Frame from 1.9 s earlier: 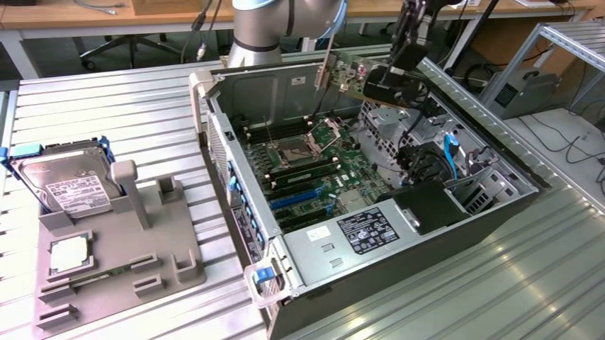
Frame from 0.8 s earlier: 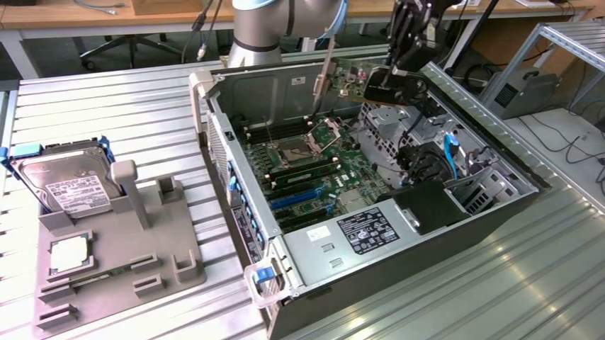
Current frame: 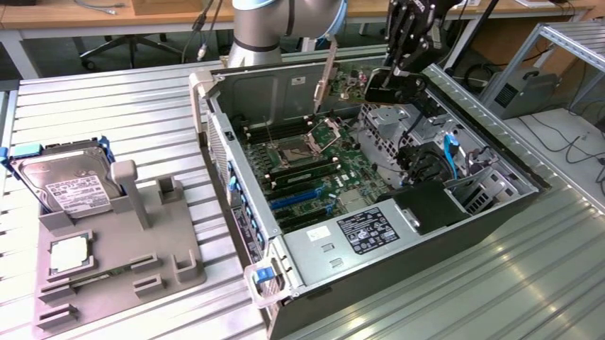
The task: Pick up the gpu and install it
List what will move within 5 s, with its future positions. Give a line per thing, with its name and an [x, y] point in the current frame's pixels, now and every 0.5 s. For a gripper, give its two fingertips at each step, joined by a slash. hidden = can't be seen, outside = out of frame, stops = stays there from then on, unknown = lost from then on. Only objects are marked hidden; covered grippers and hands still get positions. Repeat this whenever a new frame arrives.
green graphics card with black heatsink: [371, 83] [371, 84] [371, 86] [370, 87] [370, 88] [370, 88] [369, 88] [368, 88] [364, 90] [361, 91] [359, 93]
gripper: [387, 78]/[390, 85] [386, 78]/[391, 86] [385, 79]/[391, 86] [385, 79]/[392, 86] [385, 79]/[392, 86] [385, 79]/[391, 86] [385, 79]/[391, 87] [383, 80]/[390, 87] [379, 81]/[386, 88] [376, 81]/[383, 89] [373, 83]/[380, 90]

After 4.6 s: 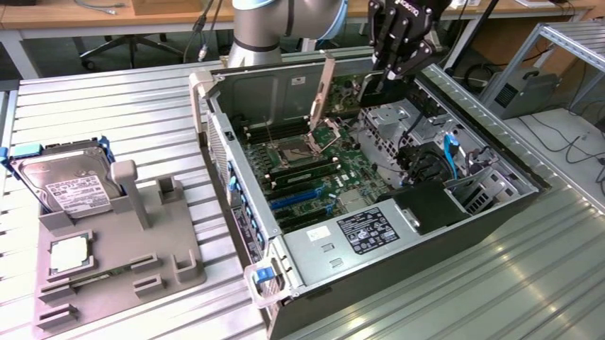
green graphics card with black heatsink: [360, 92] [358, 93] [357, 94] [356, 95] [354, 95] [354, 96] [354, 97] [353, 98] stops
gripper: [375, 82]/[382, 89] [373, 83]/[380, 90] [372, 84]/[378, 91] [371, 85]/[378, 92] [371, 85]/[377, 93] [370, 86]/[377, 93] [370, 88]/[376, 95] [369, 89]/[376, 96] [369, 90]/[375, 97] [367, 92]/[374, 99] [366, 94]/[373, 102]

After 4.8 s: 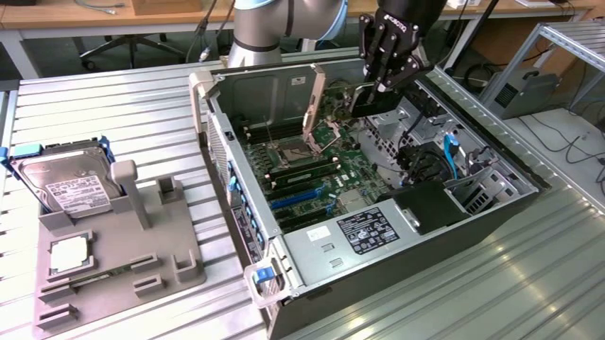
green graphics card with black heatsink: [352, 102] [351, 103] [351, 105] [350, 106] [350, 107] [350, 107] [349, 109] [347, 112] [346, 114] stops
gripper: [367, 93]/[373, 101] [366, 95]/[372, 103] [365, 97]/[371, 104] [365, 98]/[371, 105] [365, 98]/[371, 105] [365, 98]/[371, 105] [363, 100]/[369, 107] [361, 103]/[367, 110] [360, 105]/[366, 113] stops

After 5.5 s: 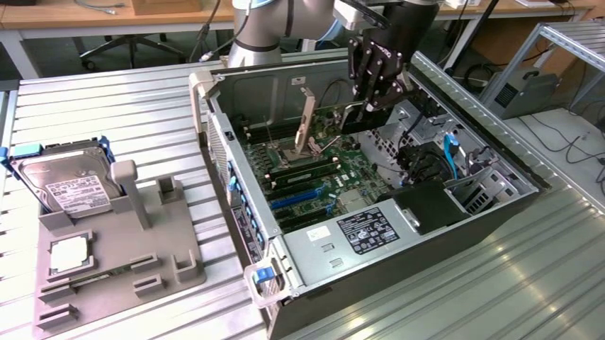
green graphics card with black heatsink: [343, 120] [342, 122] [341, 123] [340, 125] [339, 127] [338, 129] [336, 131] [335, 133] [333, 135] [331, 137] [330, 138]
gripper: [357, 111]/[363, 118] [356, 112]/[362, 119] [356, 114]/[361, 121] [354, 117]/[360, 124] [354, 118]/[360, 125] [353, 120]/[359, 127] [351, 122]/[357, 129] [349, 123]/[355, 130] [347, 125]/[352, 133] [345, 127]/[350, 134] [343, 129]/[348, 136]

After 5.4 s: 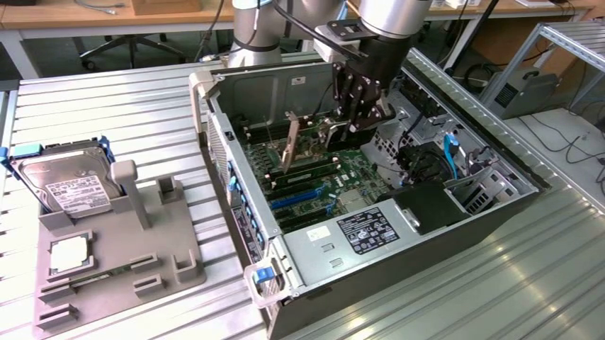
green graphics card with black heatsink: [329, 140] [327, 142] [327, 143] [327, 143] [327, 144] [326, 144] [326, 144] [326, 145] [325, 147] stops
gripper: [342, 130]/[347, 138] [340, 132]/[345, 139] [340, 132]/[345, 139] [340, 132]/[345, 140] [339, 134]/[344, 141] [339, 134]/[344, 142] [339, 134]/[344, 142] [339, 135]/[344, 142] [338, 137]/[343, 145] stops

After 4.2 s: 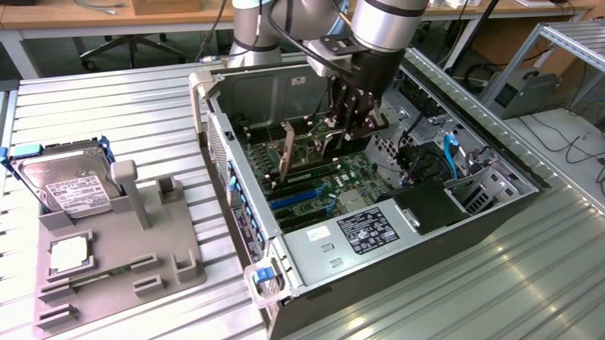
green graphics card with black heatsink: [324, 148] [324, 150] [323, 152] [323, 154] [322, 155] [322, 156] [320, 158] [319, 158] [318, 160] [317, 162] [315, 165]
gripper: [338, 138]/[343, 145] [336, 140]/[341, 147] [335, 141]/[340, 149] [335, 143]/[340, 150] [336, 145]/[341, 152] [335, 146]/[341, 153] [333, 147]/[338, 154] [332, 147]/[337, 155] [331, 148]/[336, 155] [330, 150]/[335, 157] [328, 152]/[332, 160]

